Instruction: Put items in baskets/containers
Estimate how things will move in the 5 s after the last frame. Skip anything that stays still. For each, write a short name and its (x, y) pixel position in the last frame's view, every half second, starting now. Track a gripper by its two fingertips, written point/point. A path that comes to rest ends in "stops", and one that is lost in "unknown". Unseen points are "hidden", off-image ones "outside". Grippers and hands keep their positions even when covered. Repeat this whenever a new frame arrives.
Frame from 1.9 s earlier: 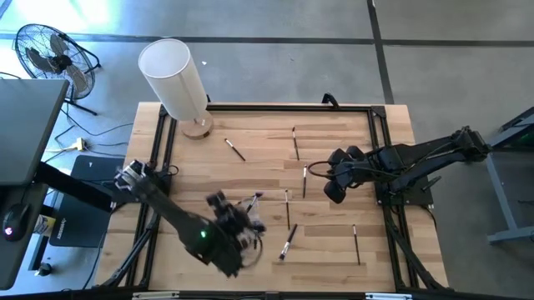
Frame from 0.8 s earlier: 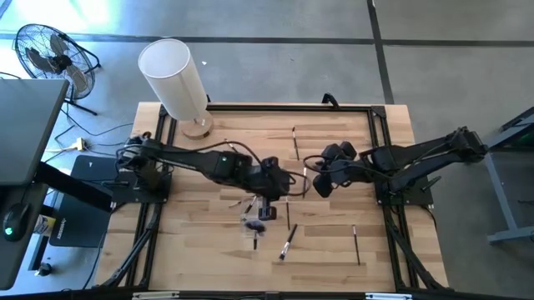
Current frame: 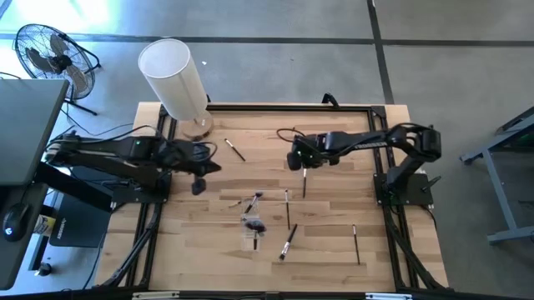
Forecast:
slim black makeup brush with silver ferrule: (305, 182) (305, 182) (306, 182) (307, 183) (274, 184) (251, 190) (248, 203) (245, 211) stops
robot's left gripper: (221, 168)/(221, 168) (209, 169)/(209, 169) (208, 170)/(208, 170) (211, 171)/(211, 171) (213, 172)/(213, 172) (214, 168)/(214, 168) (215, 162)/(215, 162) (217, 160)/(219, 165) (230, 154)/(236, 158) (232, 155)/(240, 155) (230, 152)/(237, 150)
robot's right gripper: (304, 165)/(305, 165) (302, 167)/(306, 166) (305, 170)/(306, 170) (304, 174)/(304, 174) (260, 170)/(260, 170) (243, 181)/(243, 181) (244, 186)/(245, 182) (260, 183)/(262, 177) (315, 154)/(318, 149) (326, 149)/(329, 145) (318, 158)/(319, 154)

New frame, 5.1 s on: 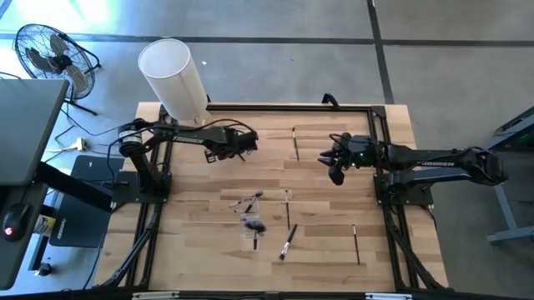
small black eyeshadow brush: (235, 150) (235, 150) (234, 150) (234, 153) (234, 161) (234, 168) (234, 168) (233, 168) (234, 168) (236, 169) (240, 174)
robot's left gripper: (228, 150)/(236, 148) (224, 142)/(231, 138) (225, 148)/(232, 145) (229, 149)/(230, 149) (235, 160)/(236, 161) (243, 158)/(243, 158) (242, 153)/(244, 153) (242, 150)/(246, 153) (242, 156)/(245, 158) (249, 158)/(249, 158) (250, 156)/(250, 156)

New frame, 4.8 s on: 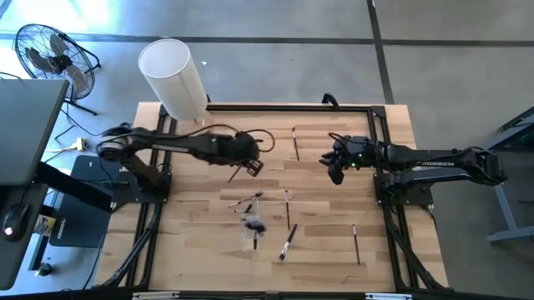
small black eyeshadow brush: (238, 170) (243, 180) (248, 189) (252, 198) (250, 201) stops
thin black makeup brush with dark tip: (295, 143) (295, 143) (295, 143) (295, 143) (295, 143) (295, 143) (295, 143) (297, 144) (308, 150) (318, 155) (293, 172)
robot's left gripper: (250, 153)/(250, 153) (253, 170)/(253, 170) (255, 180)/(255, 180) (253, 183)/(255, 185) (249, 190)/(251, 193) (232, 183)/(232, 183) (233, 183)/(233, 183) (232, 183)/(232, 183) (233, 183)/(233, 183) (233, 189)/(233, 190) (228, 196)/(228, 196)
robot's right gripper: (319, 161)/(321, 157) (318, 161)/(321, 158) (318, 162)/(320, 160) (318, 162)/(320, 159) (307, 140)/(310, 138) (291, 123)/(294, 121) (294, 127)/(299, 125) (291, 132)/(295, 130) (289, 136)/(289, 136) (299, 149)/(299, 149) (300, 168)/(300, 168)

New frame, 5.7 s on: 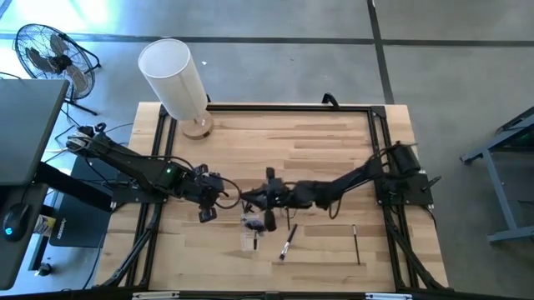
long thin makeup brush with brown tip: (242, 202) (240, 202) (239, 203) (239, 203) (238, 203) (237, 203) (236, 202) (233, 195) (230, 189) (233, 179) (246, 181)
robot's left gripper: (220, 196)/(220, 196) (217, 201)/(217, 201) (216, 202)/(216, 205) (219, 202)/(221, 209) (225, 208)/(226, 213) (226, 204)/(228, 209) (228, 203)/(230, 208) (225, 207)/(225, 207) (217, 198)/(217, 198) (221, 189)/(221, 189) (228, 191)/(228, 191)
robot's right gripper: (241, 197)/(241, 197) (242, 212)/(243, 209) (246, 214)/(247, 206) (279, 199)/(281, 191) (285, 195)/(287, 186) (286, 192)/(288, 184) (286, 190)/(288, 181) (286, 190)/(288, 181) (286, 190)/(289, 182) (289, 184)/(293, 177) (283, 185)/(284, 176)

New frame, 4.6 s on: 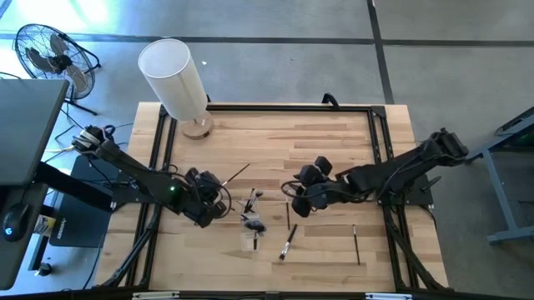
long thin makeup brush with brown tip: (234, 177) (249, 182) (259, 178) (261, 178) (268, 180) (278, 195) (259, 213) (248, 224) (245, 228) stops
robot's left gripper: (221, 187)/(221, 187) (234, 191)/(234, 191) (245, 186)/(245, 186) (249, 186)/(249, 186) (251, 183)/(252, 183) (238, 179)/(240, 183) (211, 198)/(211, 198) (202, 206)/(202, 207) (202, 211)/(202, 211) (203, 210)/(204, 211) (223, 219)/(223, 219)
robot's right gripper: (290, 185)/(294, 178) (280, 182)/(281, 174) (267, 183)/(267, 176) (266, 175)/(266, 169) (274, 173)/(274, 172) (286, 190)/(286, 190) (247, 219)/(248, 218) (246, 236)/(246, 236) (247, 235)/(247, 233) (245, 232)/(245, 231) (245, 225)/(245, 225)

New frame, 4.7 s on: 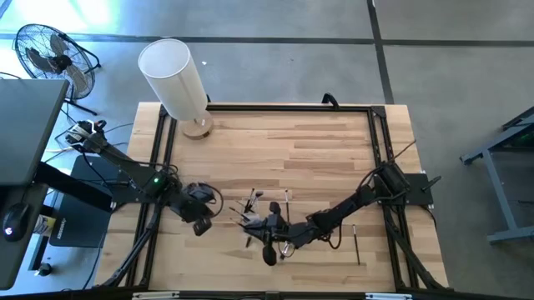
long thin makeup brush with brown tip: (241, 225) (242, 227) (242, 227) (241, 227) (242, 223) (243, 218) (243, 211) (241, 210) (237, 219) (233, 229) (236, 236)
robot's left gripper: (213, 215)/(213, 215) (225, 220)/(225, 220) (228, 224)/(228, 225) (217, 231)/(217, 231) (228, 223)/(228, 223) (236, 224)/(236, 225) (236, 200)/(235, 211) (246, 196)/(243, 209) (248, 197)/(248, 198) (242, 215)/(242, 215) (242, 238)/(242, 238)
robot's right gripper: (245, 231)/(245, 230) (247, 231)/(247, 230) (247, 233)/(247, 232) (247, 232)/(247, 231) (247, 228)/(247, 228) (246, 225)/(246, 224) (245, 217)/(245, 216) (243, 216)/(243, 215) (242, 212)/(243, 212) (246, 238)/(247, 229) (277, 234)/(280, 225)

